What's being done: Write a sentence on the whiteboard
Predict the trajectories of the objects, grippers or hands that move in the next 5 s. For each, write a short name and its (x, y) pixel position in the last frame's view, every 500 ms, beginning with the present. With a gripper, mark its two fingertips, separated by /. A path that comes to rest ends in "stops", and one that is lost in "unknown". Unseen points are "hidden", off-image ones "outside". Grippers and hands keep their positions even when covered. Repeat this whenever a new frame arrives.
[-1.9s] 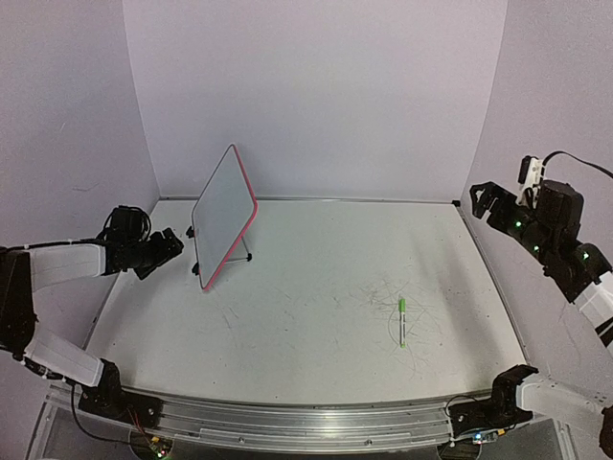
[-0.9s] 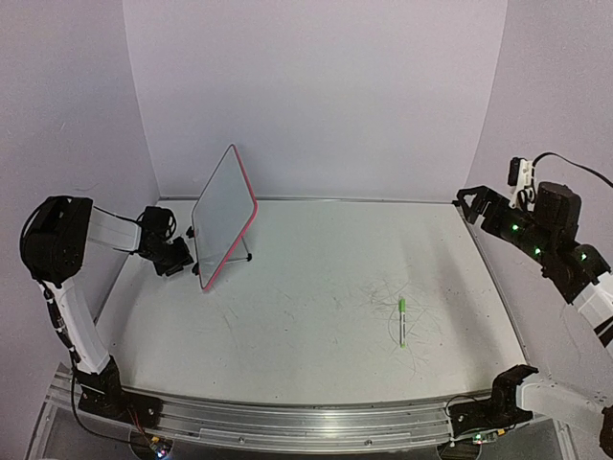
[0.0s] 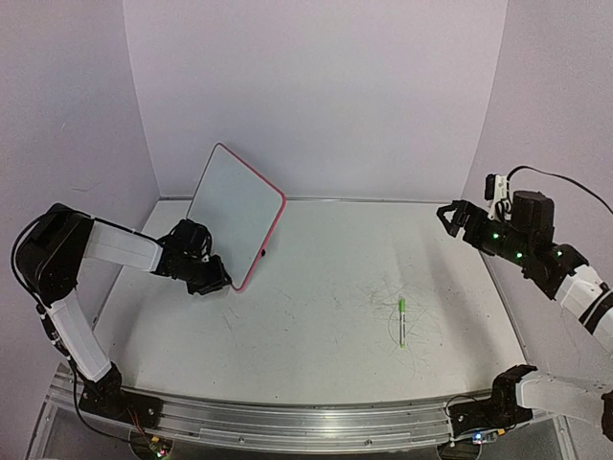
red-framed whiteboard: (233, 215) (236, 217) (237, 217) (239, 218) (243, 215) (249, 212) stops
robot's left gripper: (221, 285)/(230, 281) (230, 289)/(241, 286) (193, 270)/(205, 265) (207, 276)/(215, 274) (240, 278)/(248, 277) (277, 285)/(286, 284) (206, 252)/(225, 248) (188, 235)/(209, 231) stops
robot's right gripper: (439, 211)/(465, 226) (429, 224)/(455, 238) (423, 223)/(447, 236) (418, 226)/(442, 240) (408, 234)/(433, 247) (365, 259)/(397, 267) (268, 270)/(303, 273) (249, 275)/(277, 279) (252, 274)/(271, 275) (263, 275)/(266, 275) (268, 280)/(273, 279)

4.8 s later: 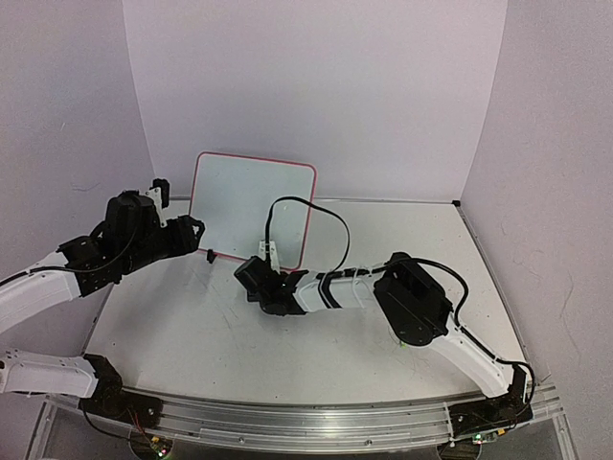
red-framed whiteboard: (251, 211) (251, 211) (250, 209) (251, 211) (259, 219) (286, 243) (296, 250) (301, 252) (305, 255) (310, 257) (313, 259)
robot's left gripper: (181, 232)/(202, 227) (183, 234)/(204, 229) (175, 226)/(196, 219) (175, 226)/(196, 220) (181, 232)/(202, 226) (194, 241)/(215, 236) (201, 243)/(223, 237) (199, 241)/(223, 234) (195, 236)/(219, 229) (193, 232)/(218, 225) (198, 215)/(224, 207)
robot's right gripper: (267, 278)/(267, 278) (258, 278)/(277, 276) (254, 267)/(268, 267) (264, 265)/(269, 265) (285, 275)/(289, 275) (327, 299)/(331, 298) (341, 302)/(345, 301) (341, 301)/(344, 300) (353, 310)/(357, 309) (351, 311)/(373, 306) (396, 309)/(420, 311)

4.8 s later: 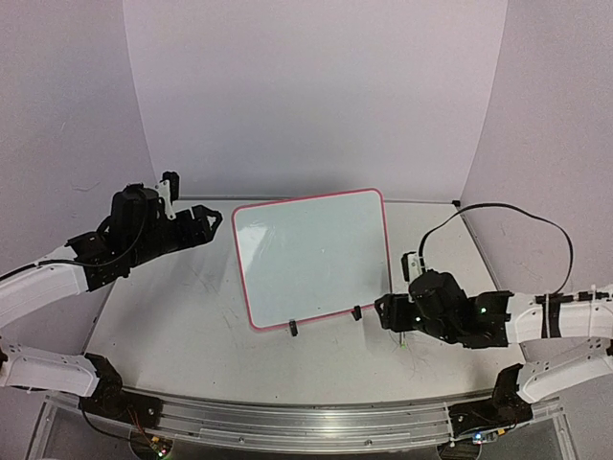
white marker pen: (402, 324) (402, 323) (400, 322) (397, 325) (396, 326) (396, 325) (400, 310) (395, 283) (342, 293) stops
green marker cap: hidden hidden (396, 305) (389, 308) (386, 310) (386, 310) hidden (383, 258) (321, 269) stops
robot's left gripper: (193, 226)/(220, 217) (212, 220)/(237, 214) (221, 222)/(243, 217) (235, 219)/(256, 217) (239, 223)/(260, 221) (239, 223)/(260, 222) (239, 223)/(260, 222) (281, 247)/(299, 249) (318, 278)/(333, 282) (324, 279)/(334, 281) (327, 279)/(332, 279)
robot's right gripper: (377, 304)/(402, 302) (399, 322)/(417, 323) (396, 323)/(402, 323) (422, 282)/(431, 283) (398, 315)/(418, 313) (386, 323)/(397, 321) (404, 315)/(405, 315) (391, 274)/(392, 274) (340, 291)/(340, 290) stops

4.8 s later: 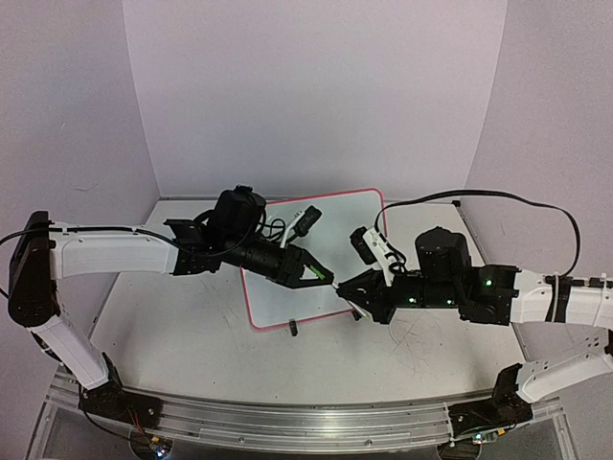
white marker pen: (342, 294) (339, 291) (338, 250) (334, 239) (331, 230) (335, 230) (353, 237) (374, 240) (396, 241) (403, 241) (403, 241)
green marker cap: (318, 273) (319, 269) (306, 232) (301, 223) (296, 215) (292, 214) (276, 209) hidden hidden hidden hidden
robot's left gripper: (326, 279)/(332, 280) (329, 275)/(331, 276) (322, 239)/(323, 239) (311, 218)/(312, 217) (309, 215)/(310, 215) (309, 214)/(310, 213) (306, 219)/(306, 218) (234, 178)/(235, 176) (190, 253)/(194, 252) (202, 294)/(206, 294) (205, 302)/(210, 302)
robot's right gripper: (339, 291)/(340, 290) (341, 293)/(343, 289) (353, 280)/(371, 268) (331, 236)/(335, 235) (321, 228)/(323, 228) (323, 223)/(324, 223) (329, 232)/(329, 232) (398, 231)/(398, 231) (398, 237)/(400, 236) stops

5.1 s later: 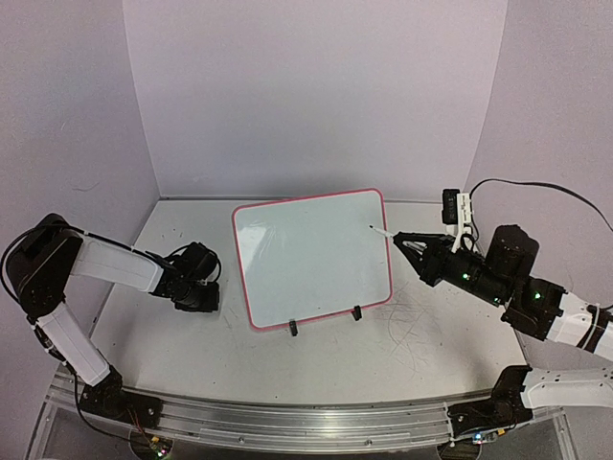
white marker pen: (403, 241) (403, 241) (407, 240) (431, 234) (427, 234) (384, 236) (328, 235) (296, 237) (289, 232) stops
robot's left gripper: (205, 302)/(211, 302) (202, 299)/(216, 300) (191, 279)/(216, 278) (173, 251)/(209, 244) (182, 240)/(213, 230) (203, 251)/(219, 239) (218, 257)/(228, 247) (237, 255)/(243, 250) (235, 257)/(240, 254) (239, 256)/(241, 255) (242, 257)/(243, 257)
robot's right gripper: (396, 238)/(398, 238) (396, 239)/(398, 238) (399, 238)/(401, 237) (437, 228)/(439, 229) (431, 230)/(433, 231) (384, 233)/(387, 233) (327, 236)/(330, 235) (290, 236)/(293, 235) (285, 232)/(288, 231) (283, 232)/(286, 230) (282, 227)/(284, 226)

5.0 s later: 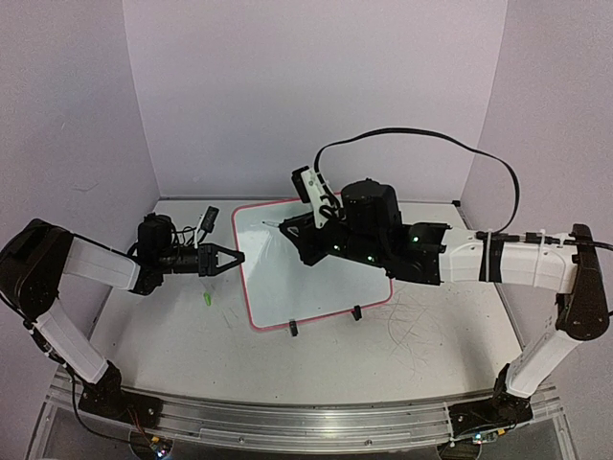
white marker pen: (286, 228) (283, 222) (278, 223) (275, 230) (267, 231) (263, 229) (261, 228) (260, 229) (258, 231) (258, 237) (259, 245)
robot's right gripper: (282, 227)/(284, 226) (277, 221)/(280, 219) (274, 222)/(276, 220) (271, 229)/(273, 228) (262, 230)/(265, 229) (258, 227)/(261, 225) (257, 226)/(260, 224) (255, 226)/(258, 225) (256, 227)/(259, 226) (257, 232)/(260, 230) (257, 248)/(260, 246)

